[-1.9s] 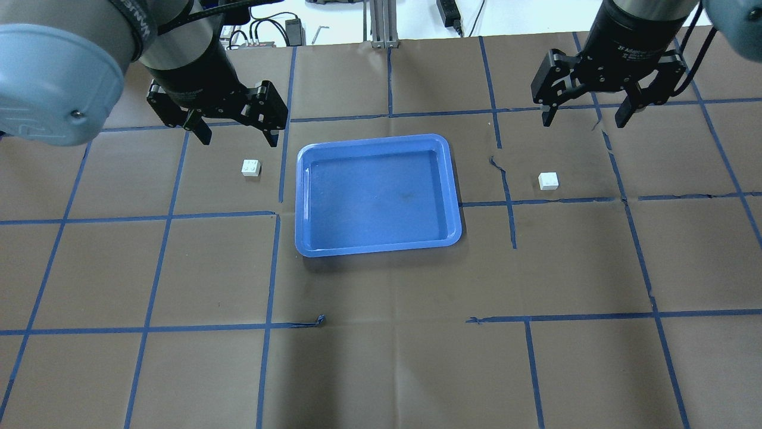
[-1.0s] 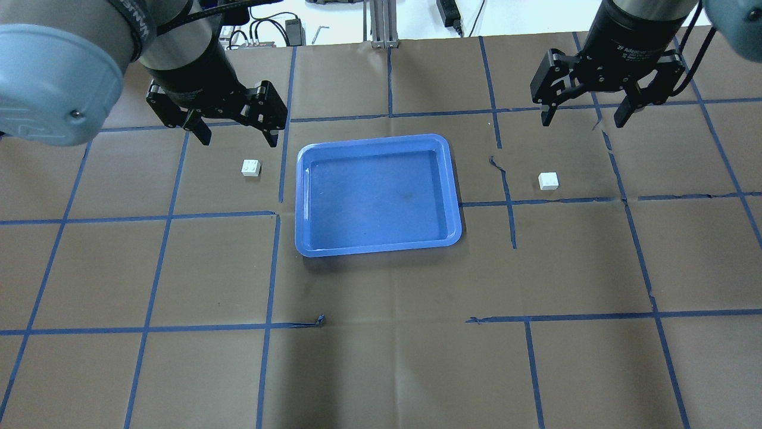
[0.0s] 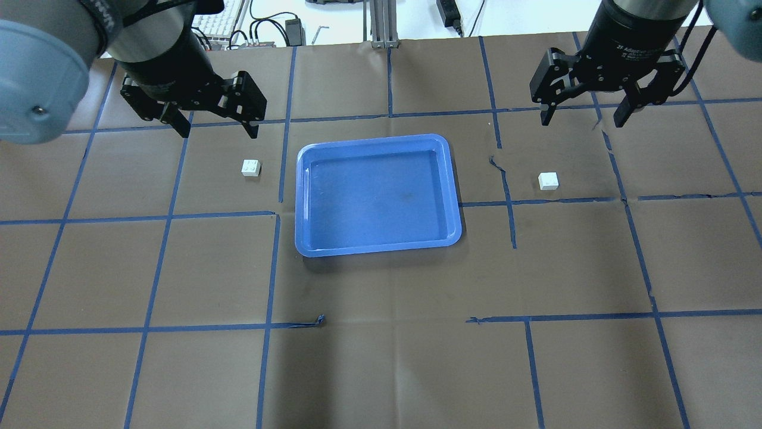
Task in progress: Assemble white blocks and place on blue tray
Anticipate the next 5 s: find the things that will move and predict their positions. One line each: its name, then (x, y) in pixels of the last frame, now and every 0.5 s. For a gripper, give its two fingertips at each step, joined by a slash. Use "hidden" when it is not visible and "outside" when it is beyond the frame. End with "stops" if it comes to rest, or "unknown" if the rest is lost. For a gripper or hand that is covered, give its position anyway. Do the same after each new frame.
white block: (251, 168) (251, 168) (251, 168) (251, 168) hidden hidden hidden (375, 187) (374, 199) (374, 205) (374, 205)
robot's left gripper: (167, 130)/(229, 128) (184, 121)/(233, 119) (219, 143)/(259, 143) (233, 168)/(269, 169) (241, 167)/(262, 167) (251, 148)/(266, 151) (336, 161)/(346, 173) (366, 182)/(368, 196) (366, 195)/(367, 209) (364, 189)/(367, 218) (359, 166)/(363, 205)
robot's right gripper: (545, 121)/(612, 123) (546, 121)/(612, 123) (545, 121)/(612, 123) (546, 122)/(610, 118) (551, 129)/(599, 102) (568, 138)/(579, 95) (603, 160)/(590, 118) (588, 184)/(577, 143) (567, 192)/(557, 155) (558, 196)/(549, 160) (552, 189)/(547, 168)

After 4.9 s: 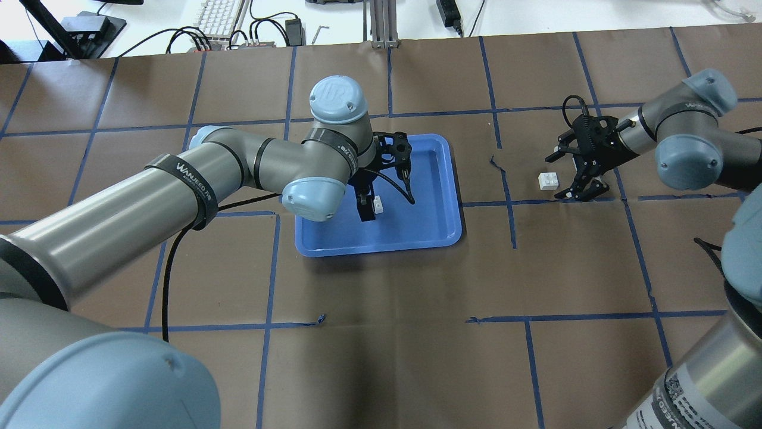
white block: (548, 181) (545, 179) (537, 164) (510, 156) (439, 168) (406, 180) (395, 189) (389, 197) (385, 204) stops
robot's left gripper: (362, 171)/(365, 209) (323, 151)/(329, 195) (263, 142)/(290, 185) (220, 143)/(275, 162) (219, 154)/(281, 157) stops
robot's right gripper: (553, 191)/(547, 167) (551, 184)/(548, 170) (557, 164)/(555, 150) (517, 164)/(514, 149) (442, 174)/(441, 159) (404, 187)/(404, 172) (398, 197)/(398, 182) (391, 206)/(390, 192) (388, 209)/(388, 195) stops

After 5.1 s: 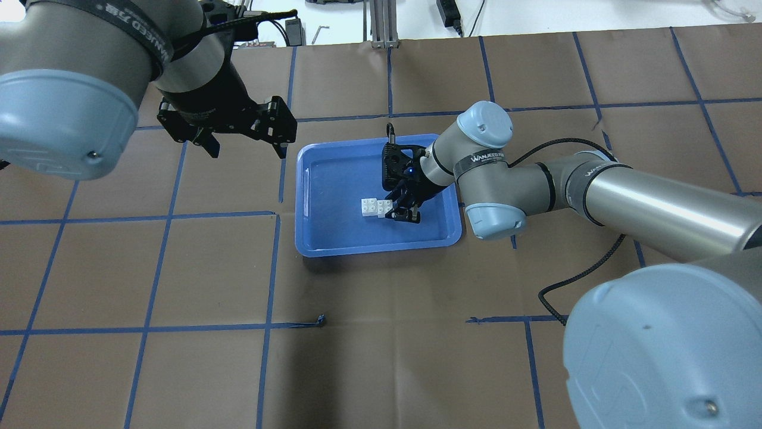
robot's right gripper: (388, 214)/(388, 200) (388, 213)/(388, 199) (388, 213)/(388, 199) (388, 213)/(387, 199) (387, 213)/(387, 199) (387, 213)/(387, 199) (387, 212)/(387, 198) (387, 214)/(387, 194) (388, 216)/(388, 192) (391, 210)/(399, 175) (417, 206)/(440, 174)

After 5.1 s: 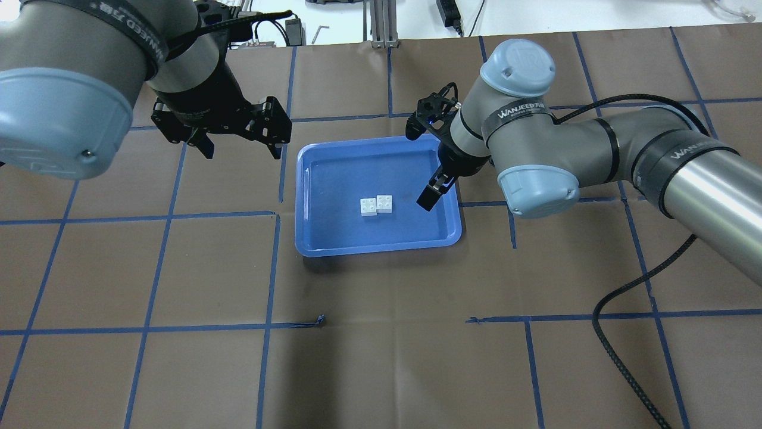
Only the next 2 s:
robot's right gripper: (423, 205)/(448, 175) (455, 190)/(496, 169) (490, 159)/(544, 149) (524, 155)/(586, 143) (532, 153)/(596, 142)

